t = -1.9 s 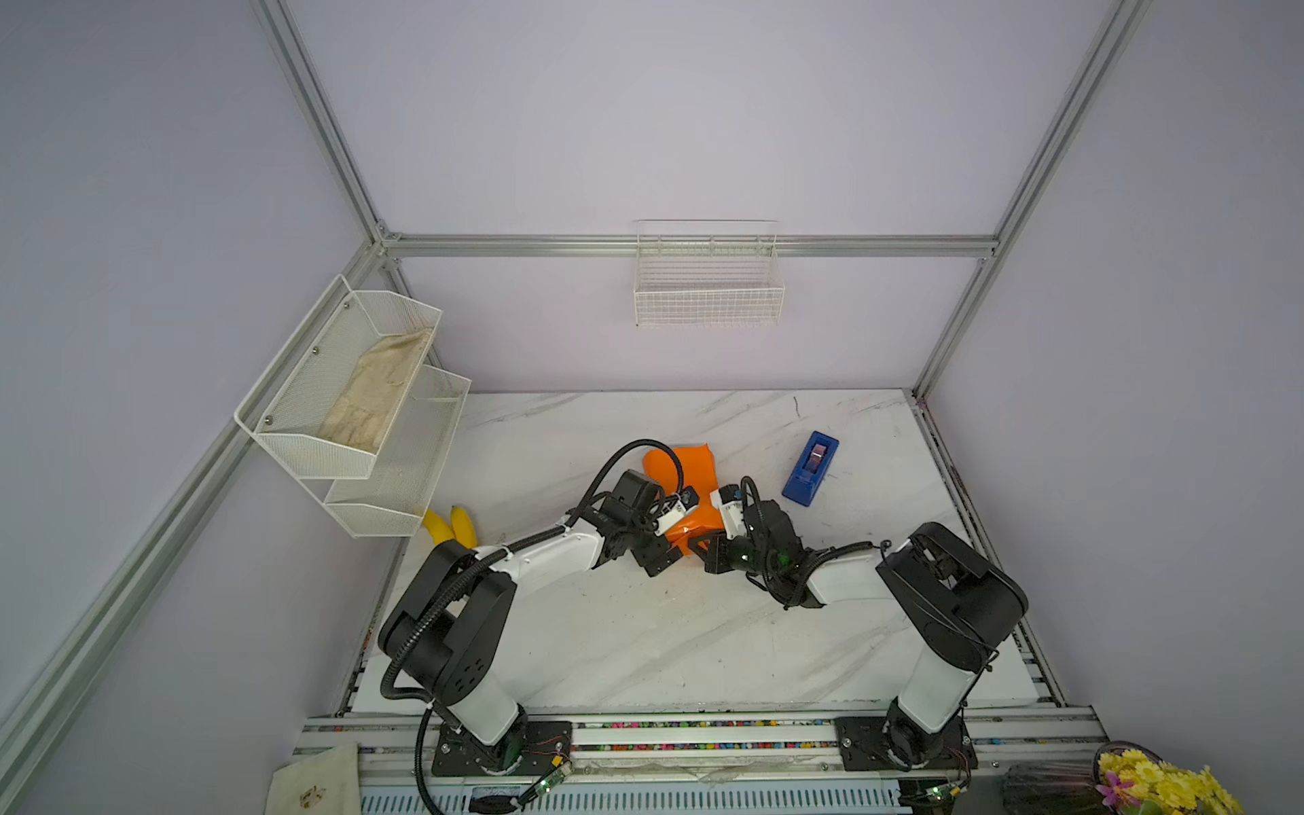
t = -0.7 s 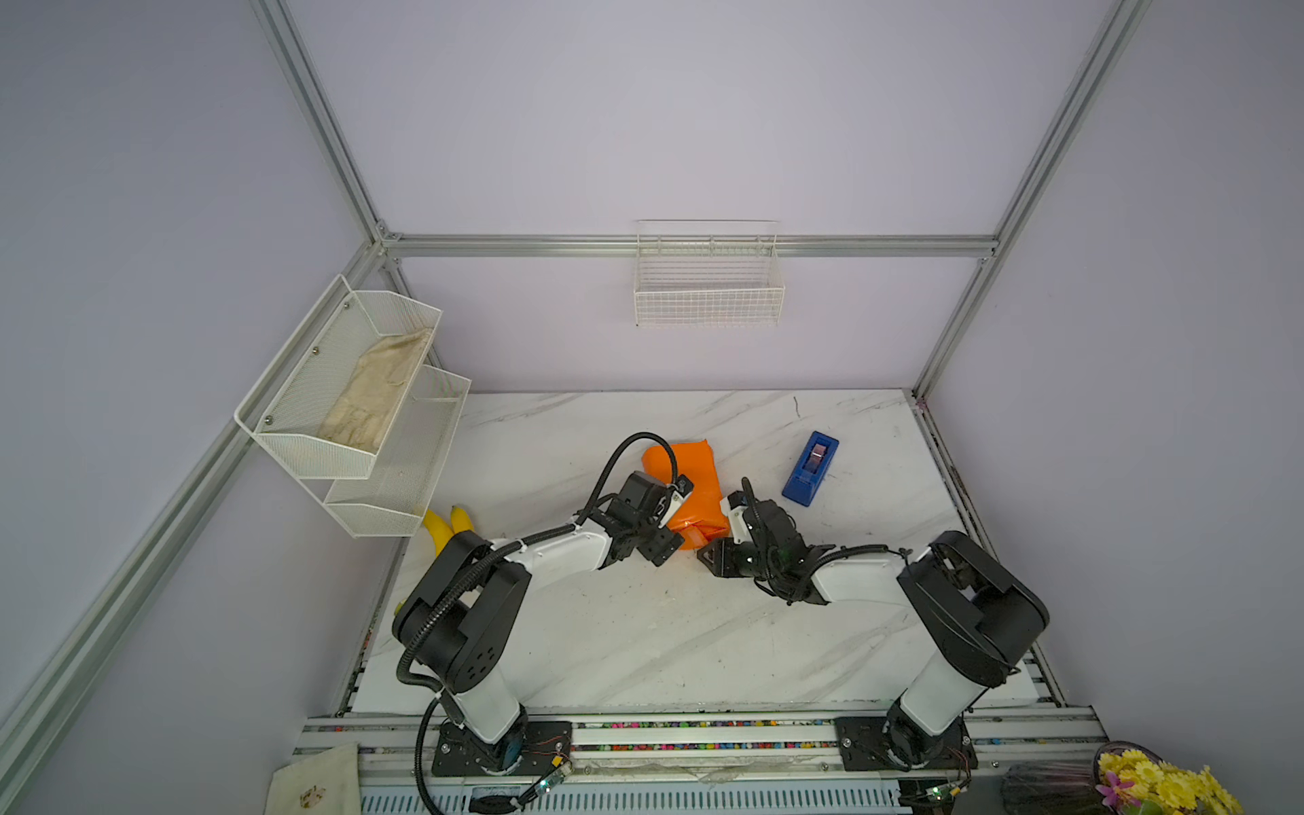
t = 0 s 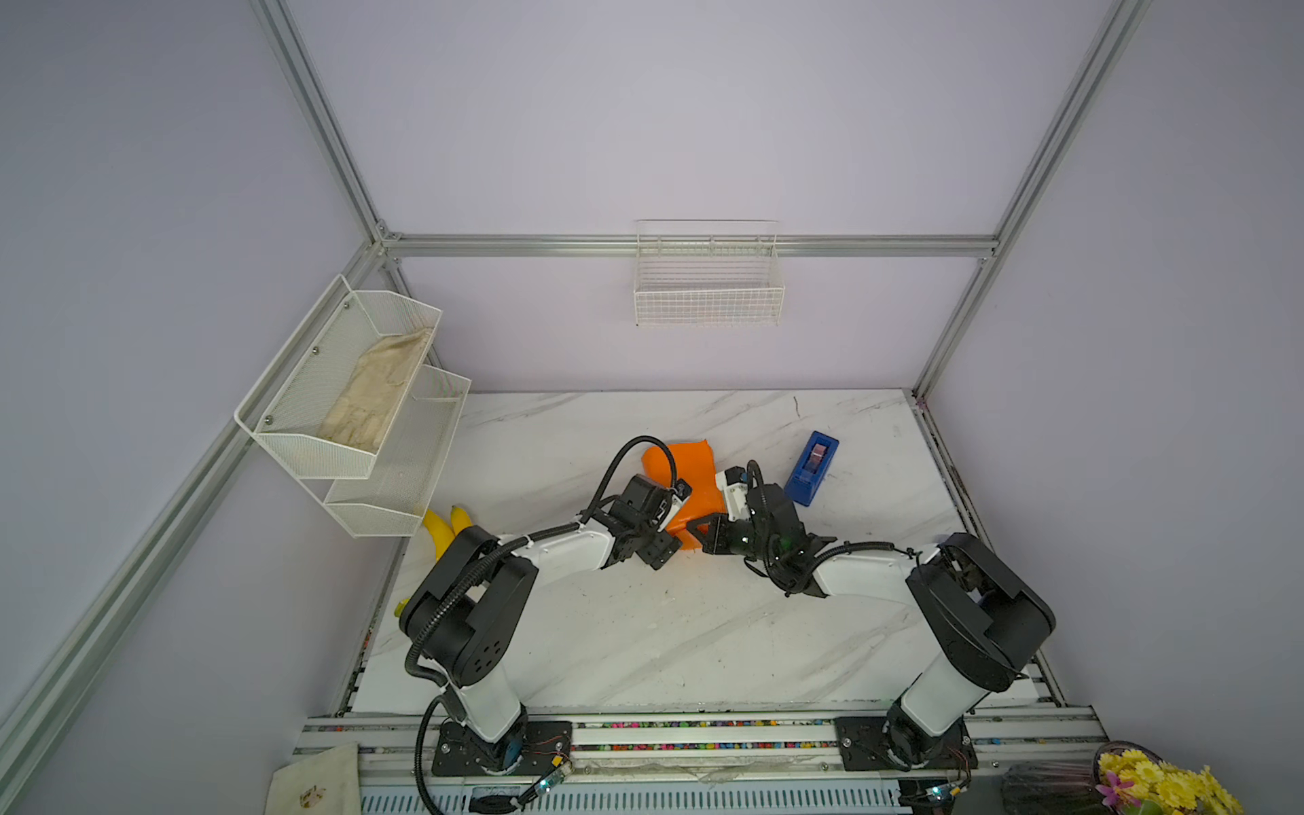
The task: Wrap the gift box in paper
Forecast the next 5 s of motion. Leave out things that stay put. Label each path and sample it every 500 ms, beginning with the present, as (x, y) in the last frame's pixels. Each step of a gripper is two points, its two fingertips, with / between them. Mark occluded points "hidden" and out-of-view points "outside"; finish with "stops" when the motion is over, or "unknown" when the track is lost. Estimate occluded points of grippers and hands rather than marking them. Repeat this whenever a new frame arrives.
robot's left gripper: (641, 512)/(671, 543) (637, 514)/(667, 544) (633, 512)/(663, 540) (631, 515)/(661, 543) (615, 482)/(653, 506) (582, 472)/(624, 468) (623, 486)/(652, 481) (632, 469)/(640, 467) (648, 499)/(649, 499) stops
robot's right gripper: (688, 526)/(688, 526) (690, 519)/(690, 519) (697, 536)/(697, 536) (697, 536)/(697, 536) (716, 504)/(717, 504) (709, 487)/(721, 491) (674, 552)/(683, 555) (654, 517)/(655, 517) (647, 529)/(648, 529) (658, 531)/(658, 532) (684, 536)/(684, 536)

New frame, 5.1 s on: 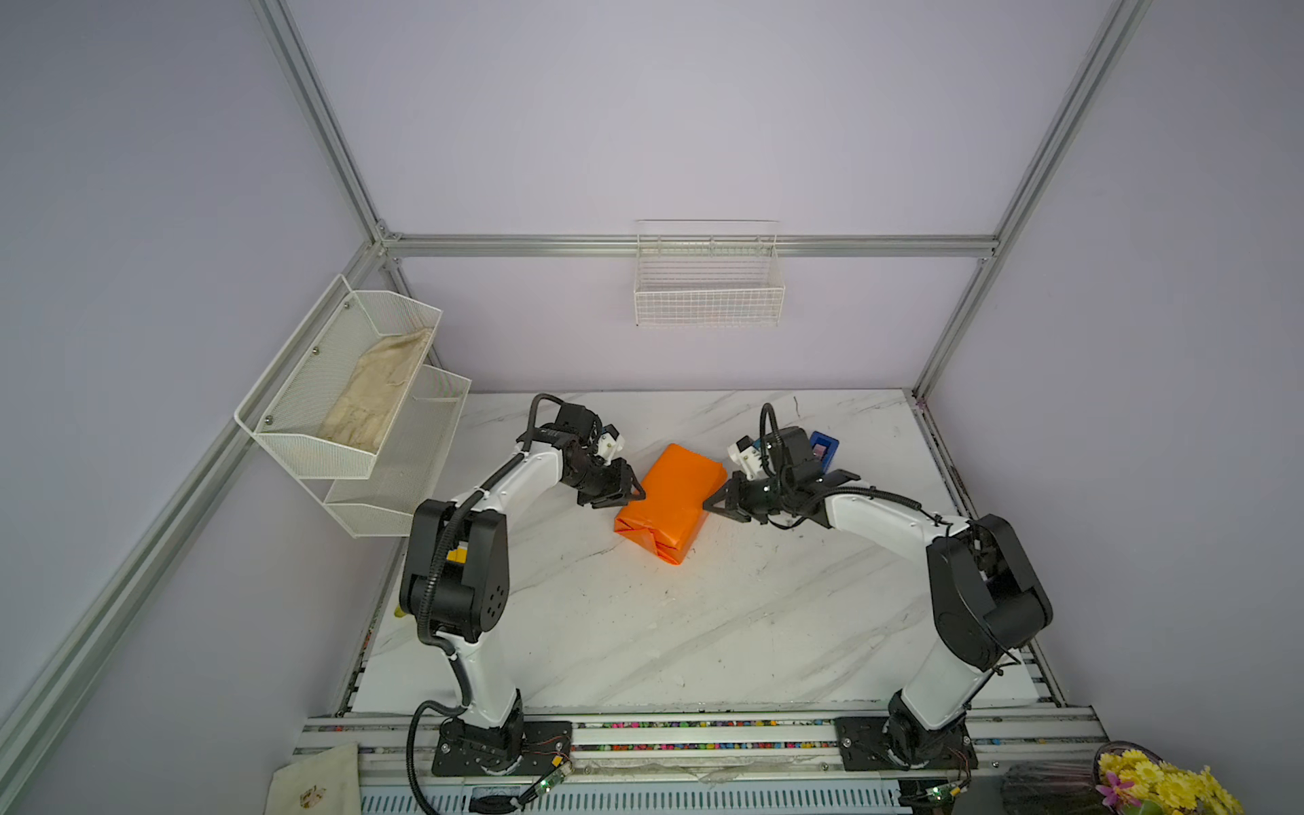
gift box in orange wrapping paper: (670, 501) (674, 501) (678, 515) (674, 528) (671, 538) (672, 538) (672, 538) (672, 538) (672, 538) (740, 499) (701, 536)
robot's left gripper: (629, 500)/(645, 495) (607, 536)/(642, 519) (619, 549)/(652, 528) (612, 567)/(646, 550) (617, 539)/(646, 528) (623, 541)/(637, 535) (617, 537)/(629, 532) (623, 532)/(623, 532) (595, 528)/(618, 521) (565, 511)/(593, 503) (570, 516)/(599, 507)
robot's right gripper: (703, 506)/(704, 507) (706, 443)/(717, 448) (706, 482)/(717, 488) (709, 511)/(720, 519) (704, 508)/(713, 517) (706, 519)/(709, 522) (706, 521)/(707, 522) (706, 523)/(707, 523) (707, 521)/(707, 521) (720, 476)/(720, 476) (700, 517)/(700, 517)

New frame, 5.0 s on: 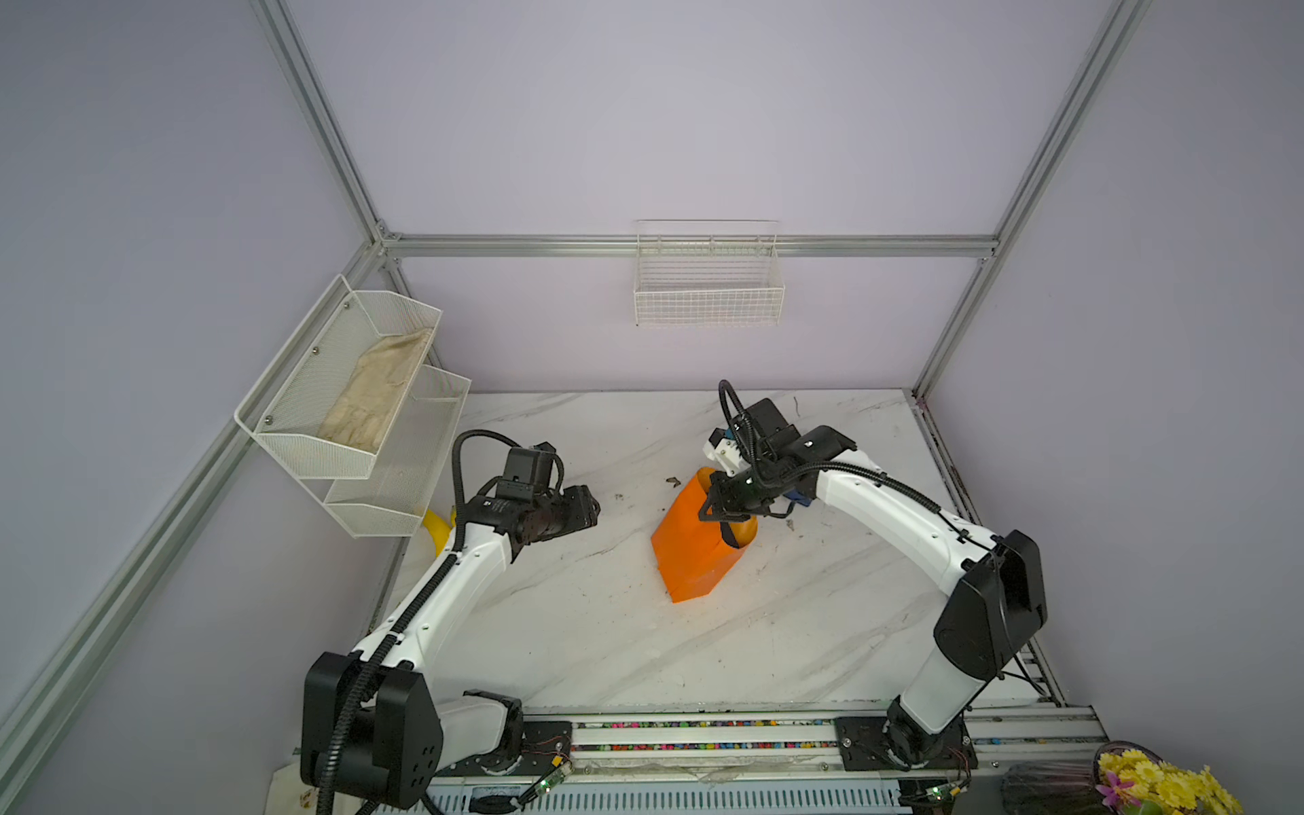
gift box in orange wrapping paper: (701, 536) (693, 543) (687, 546) (682, 548) (679, 547) (683, 544) (683, 544) (683, 544) (683, 544) (668, 528) (668, 524)
robot's left gripper: (570, 516)/(599, 507) (569, 516)/(598, 507) (572, 519)/(600, 509) (571, 519)/(600, 509) (583, 522)/(608, 514) (607, 514)/(626, 507) (624, 506)/(636, 500) (648, 506)/(655, 502) (657, 517)/(661, 515) (634, 535)/(638, 533) (618, 538)/(627, 534)
robot's right gripper: (700, 516)/(700, 516) (669, 499)/(682, 499) (671, 507)/(672, 507) (659, 535)/(660, 535) (658, 528)/(659, 528) (680, 514)/(680, 514) (683, 509)/(683, 509) (752, 553)/(752, 554) (704, 599)/(704, 599) (706, 554)/(706, 554) (720, 538)/(722, 539)

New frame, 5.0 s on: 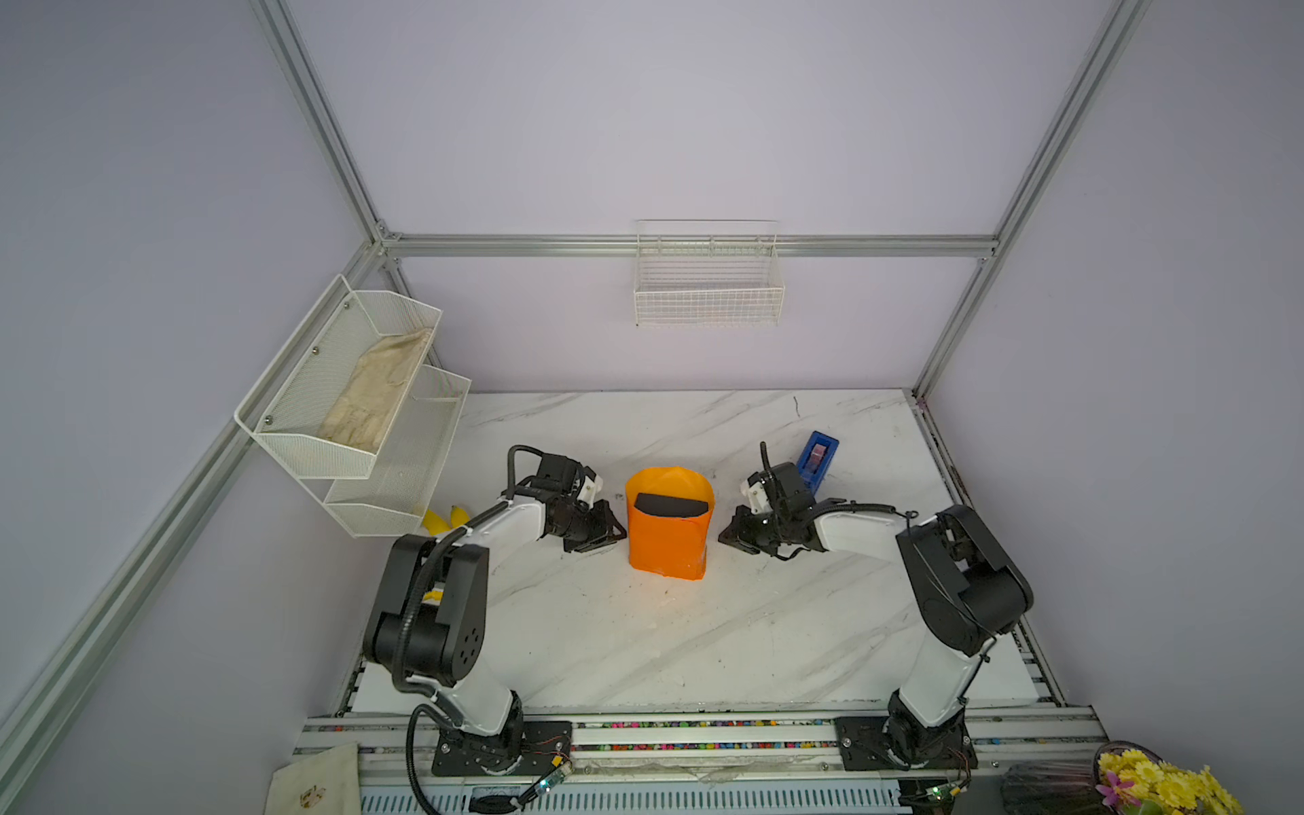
gift box in orange wrapping paper: (668, 524) (668, 524) (672, 524) (689, 526) (691, 527) (693, 529) (695, 529) (695, 528) (695, 525) (693, 516) (688, 508)
robot's left gripper: (618, 538)/(627, 534) (590, 510)/(619, 505) (614, 550)/(633, 545) (620, 561)/(647, 555) (634, 550)/(665, 554) (633, 538)/(666, 543) (648, 530)/(681, 533) (657, 525)/(682, 525) (661, 517)/(668, 517) (661, 501)/(665, 501) (654, 483)/(655, 484)
robot's right gripper: (720, 538)/(721, 539) (713, 535)/(736, 535) (727, 534)/(753, 533) (727, 542)/(755, 530) (711, 540)/(738, 524) (708, 520)/(736, 506) (706, 519)/(734, 508) (702, 517)/(729, 509) (708, 504)/(724, 502) (719, 491)/(720, 491) (712, 479)/(712, 479)

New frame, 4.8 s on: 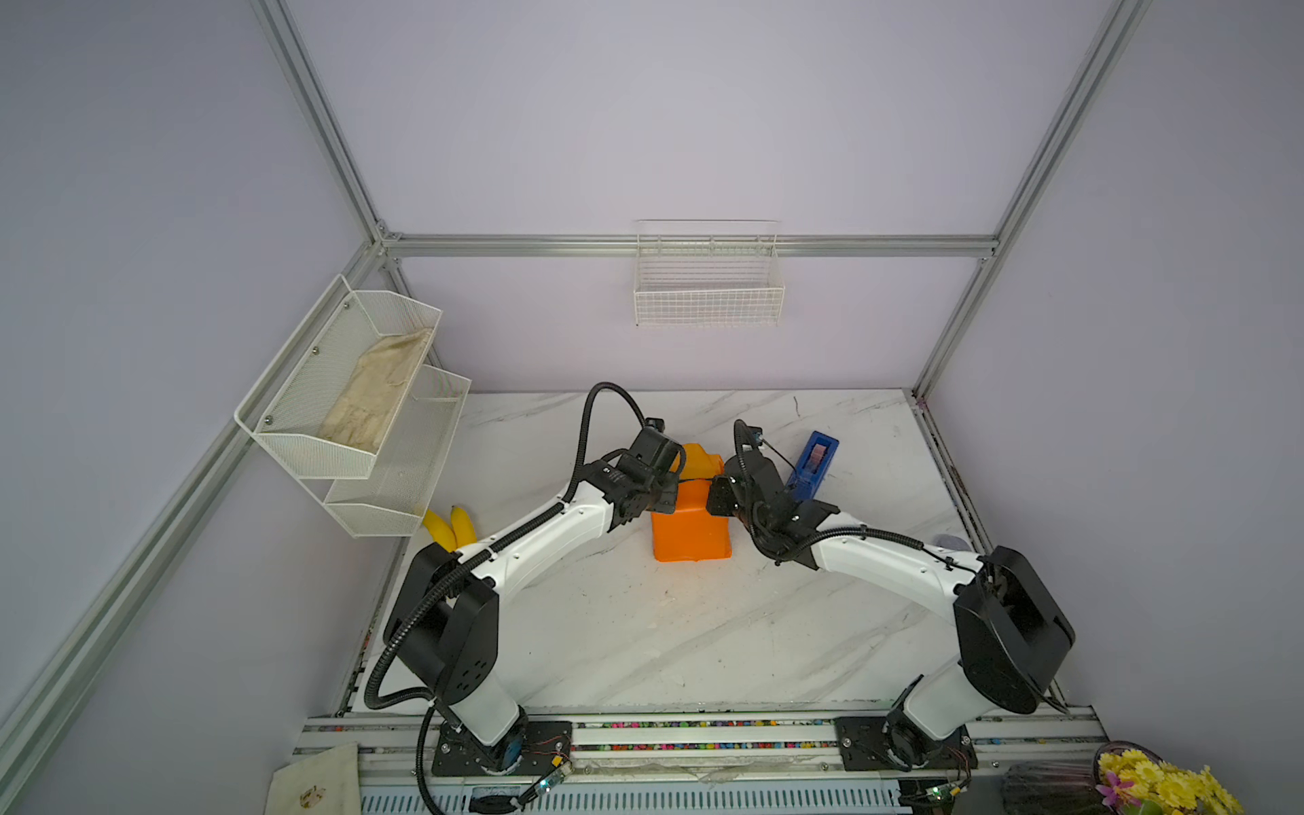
robot's left gripper: (658, 487)/(659, 487) (654, 483)/(655, 483) (659, 496)/(659, 496) (659, 496)/(661, 496) (639, 476)/(658, 477) (615, 517)/(631, 516) (642, 528)/(656, 528) (643, 509)/(657, 509) (645, 507)/(658, 507) stops
robot's right gripper: (715, 480)/(715, 480) (710, 486)/(710, 486) (712, 472)/(726, 475) (688, 504)/(690, 504) stops

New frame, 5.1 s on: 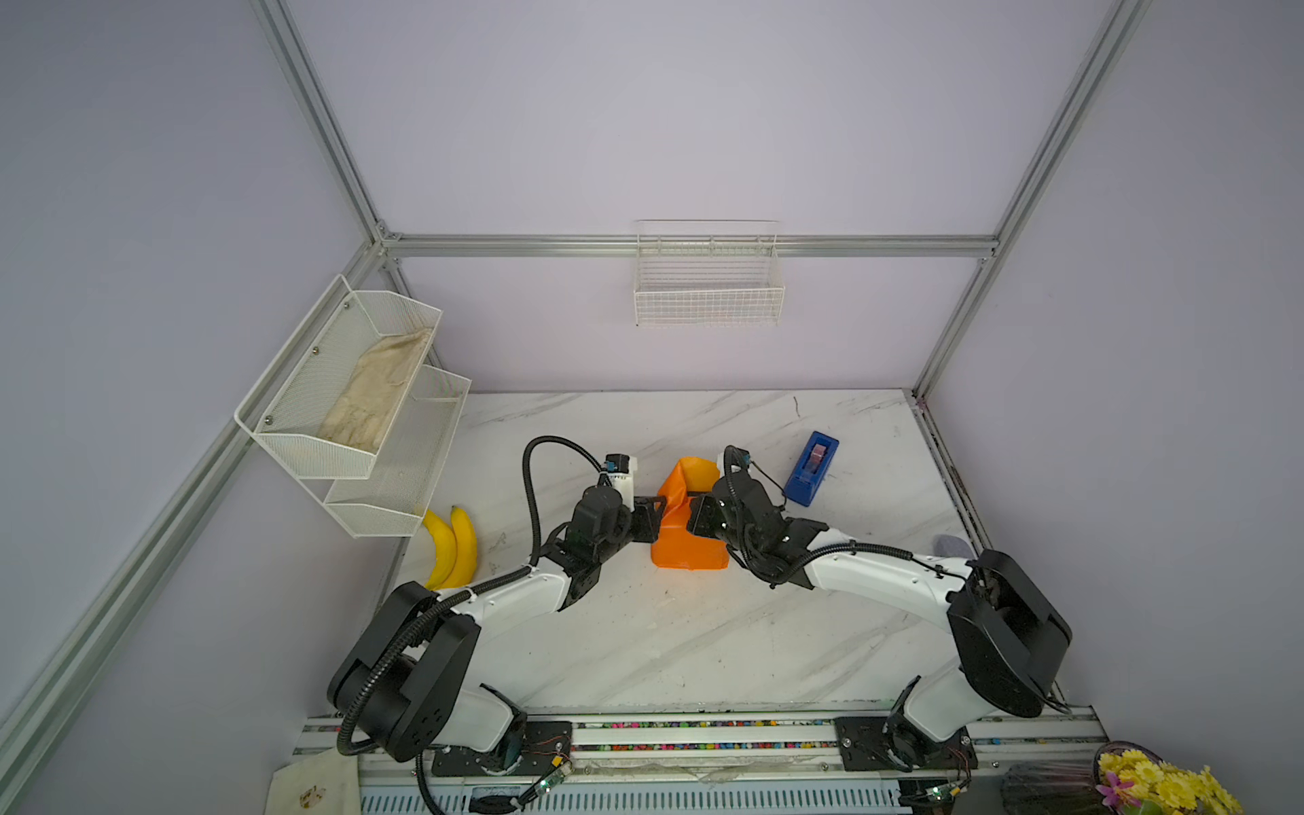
robot's right gripper: (693, 503)/(693, 503) (692, 499)/(692, 499) (666, 491)/(666, 491) (682, 495)/(682, 495) (682, 496)/(682, 496) (681, 496)/(682, 496) (681, 496)/(681, 496) (681, 496)/(681, 496) (681, 496)/(681, 496) (679, 499)/(680, 500) (673, 510)/(673, 510)

